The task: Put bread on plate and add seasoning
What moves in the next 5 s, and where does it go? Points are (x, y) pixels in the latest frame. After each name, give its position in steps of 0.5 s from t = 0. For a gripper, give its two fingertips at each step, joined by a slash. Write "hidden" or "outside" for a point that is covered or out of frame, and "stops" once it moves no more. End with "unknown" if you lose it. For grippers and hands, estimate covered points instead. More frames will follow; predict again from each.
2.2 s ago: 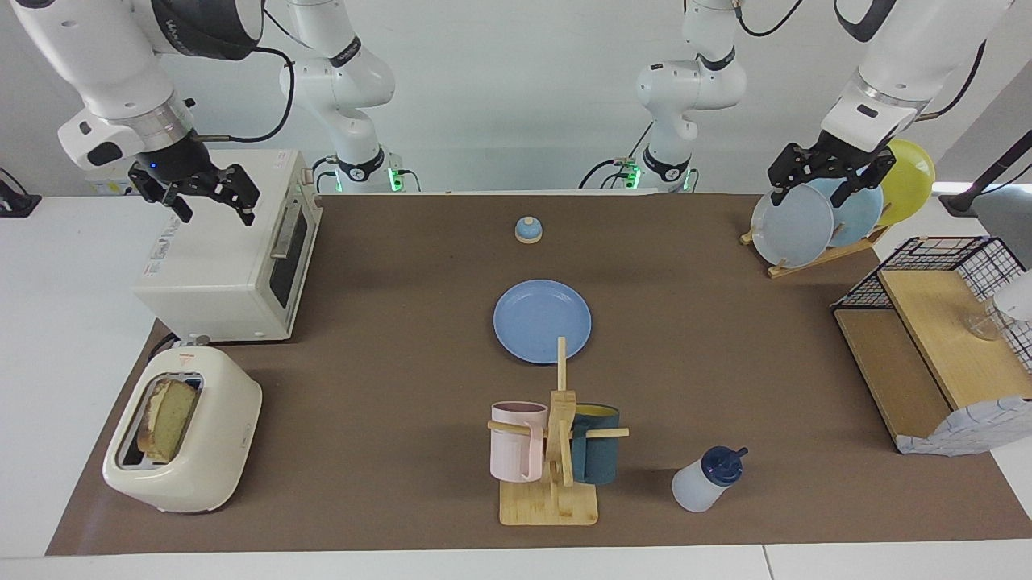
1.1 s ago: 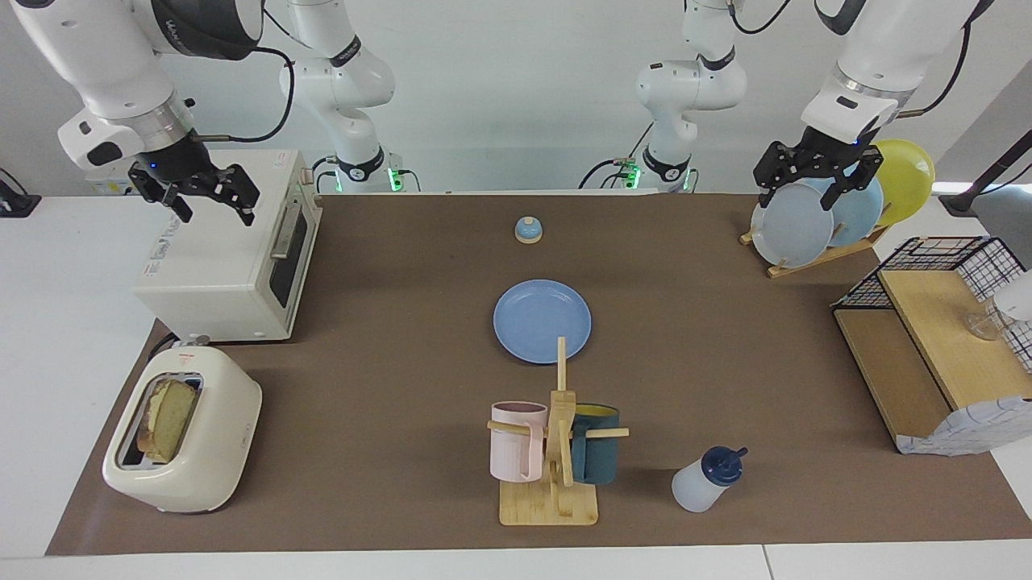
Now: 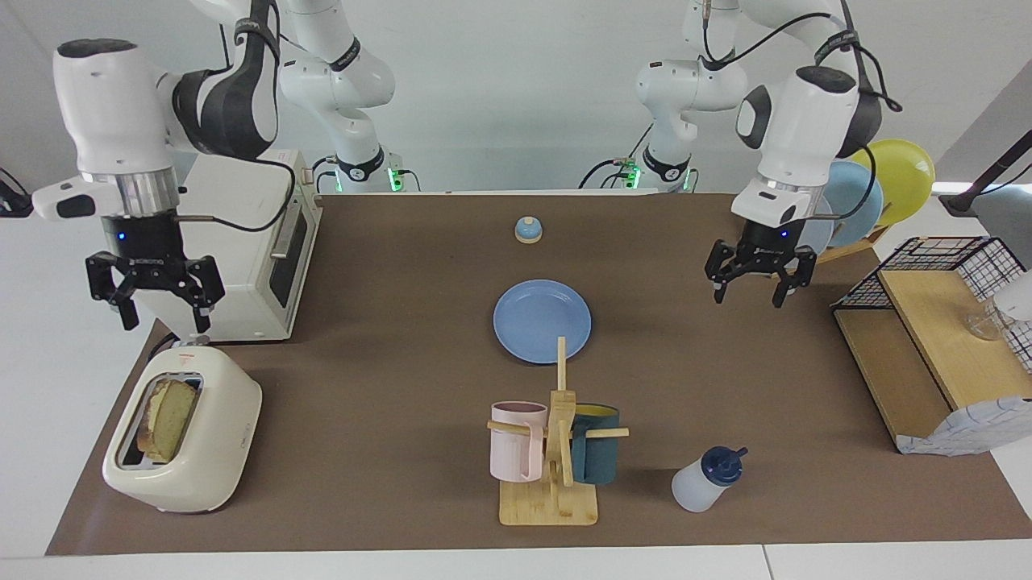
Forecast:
slice of bread: (168, 422) (168, 422) (163, 422) (278, 334) (430, 284) (532, 282) (551, 302) (547, 310) (537, 315) (529, 321) (529, 321)
seasoning bottle with blue cap: (706, 480) (706, 480) (706, 480) (706, 480) (706, 480) (706, 480) (706, 481) (716, 477) (742, 435) (734, 324) (678, 229)
robot's left gripper: (723, 300)/(777, 304) (665, 383)/(715, 391) (657, 409)/(707, 415) (662, 436)/(712, 438) (672, 455)/(724, 456) (678, 464)/(730, 464) (674, 485)/(725, 483) (695, 494)/(726, 492) (725, 454)/(753, 453) (718, 321)/(746, 333) (664, 228)/(677, 247)
robot's right gripper: (135, 331)/(203, 333) (129, 389)/(195, 391) (151, 400)/(166, 400) (258, 302)/(265, 301) (429, 264)/(434, 263) (539, 263)/(543, 262) (549, 285)/(553, 285) (530, 298)/(534, 297) (510, 297)/(544, 292) (471, 298)/(517, 296) (458, 297)/(504, 296)

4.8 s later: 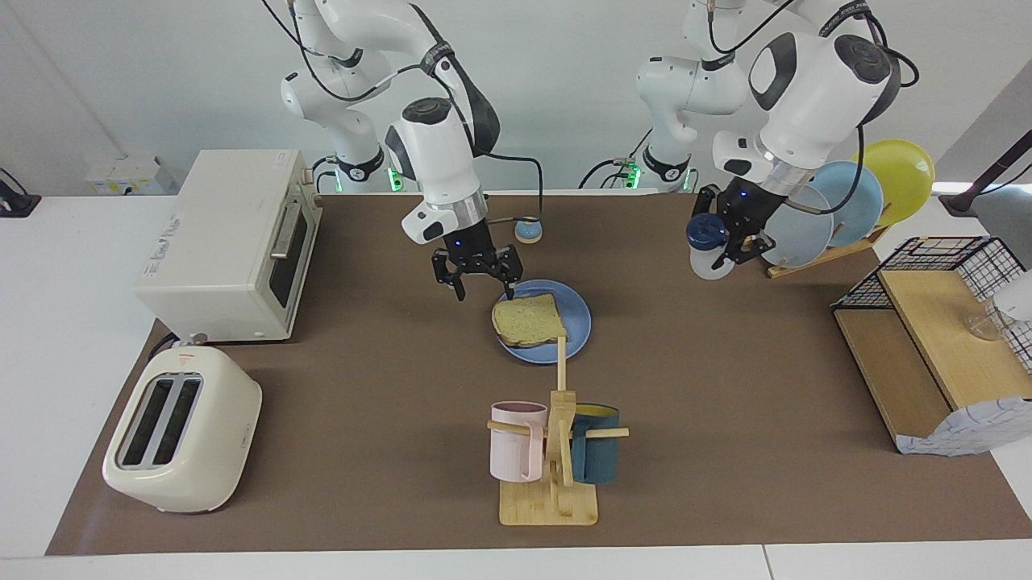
seasoning bottle with blue cap: (709, 246) (629, 202) (615, 197) stops
robot's left gripper: (698, 247)/(716, 266) (628, 209)/(639, 227) (609, 201)/(619, 218) stops
robot's right gripper: (466, 299)/(511, 298) (430, 274)/(479, 274) (519, 187)/(559, 174) (570, 161)/(595, 152) (583, 164)/(603, 156) (592, 163)/(598, 160) stops

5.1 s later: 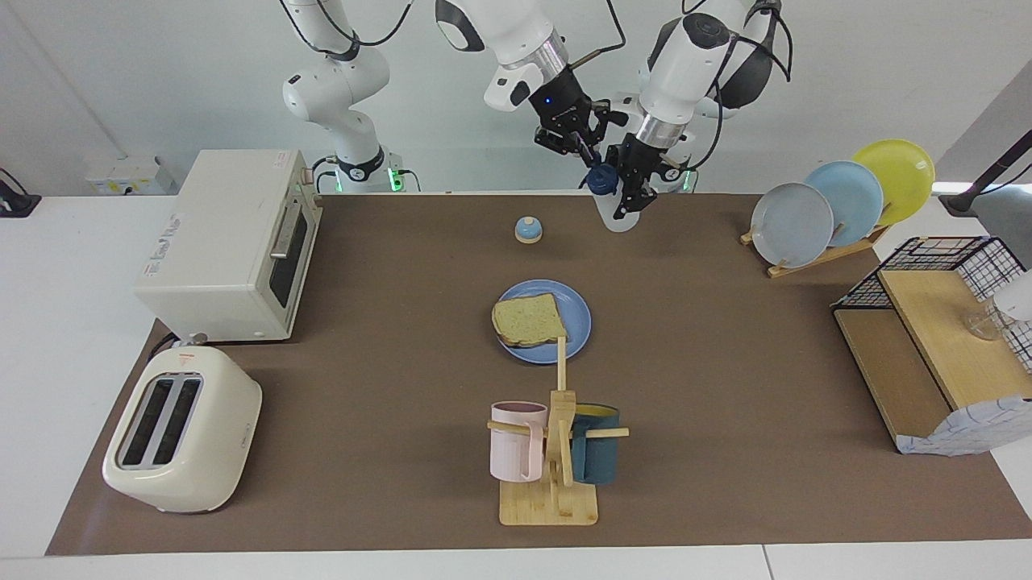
seasoning bottle with blue cap: (614, 198) (614, 198) (615, 199) (632, 206) (625, 233) (618, 252) (614, 270) (597, 285) (590, 289) (619, 312) (590, 294)
robot's left gripper: (607, 201)/(618, 217) (607, 201)/(618, 217) (606, 201)/(616, 218) (633, 208)/(645, 223) (629, 232)/(640, 247) (624, 256)/(629, 271) (629, 268)/(629, 282) (617, 286)/(611, 299) (615, 293)/(607, 305) (636, 309)/(628, 323) (612, 295)/(602, 307)
robot's right gripper: (593, 165)/(599, 163) (594, 162)/(600, 160) (571, 170)/(596, 164) (387, 232)/(438, 226) (233, 193)/(294, 198) (211, 209)/(270, 215) stops

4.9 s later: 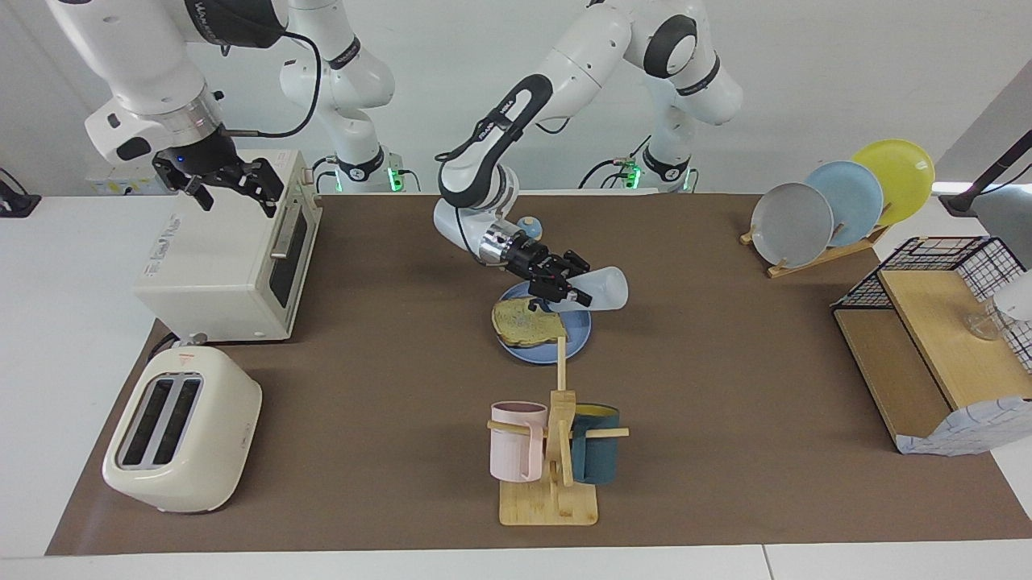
seasoning bottle with blue cap: (585, 292) (630, 315) (612, 286) (667, 275) (728, 342) (699, 411) (693, 438) stops
robot's left gripper: (606, 292)/(595, 304) (649, 314)/(642, 328) (604, 276)/(601, 287) (671, 273)/(694, 282) (712, 352)/(742, 357) (685, 423)/(711, 427) (679, 447)/(705, 452) (678, 448)/(704, 453) (677, 448)/(706, 453) (668, 438)/(718, 446) (671, 384)/(721, 392)

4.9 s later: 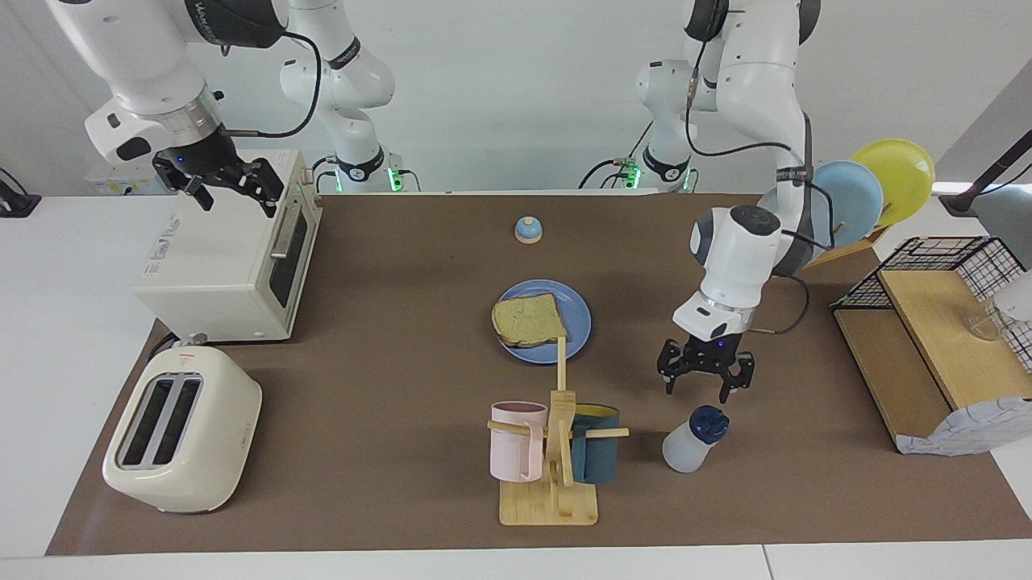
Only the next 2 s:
robot's left gripper: (673, 394)/(722, 402) (687, 294)/(741, 302) (770, 196)/(829, 201) (791, 186)/(849, 188) (807, 200)/(865, 200)

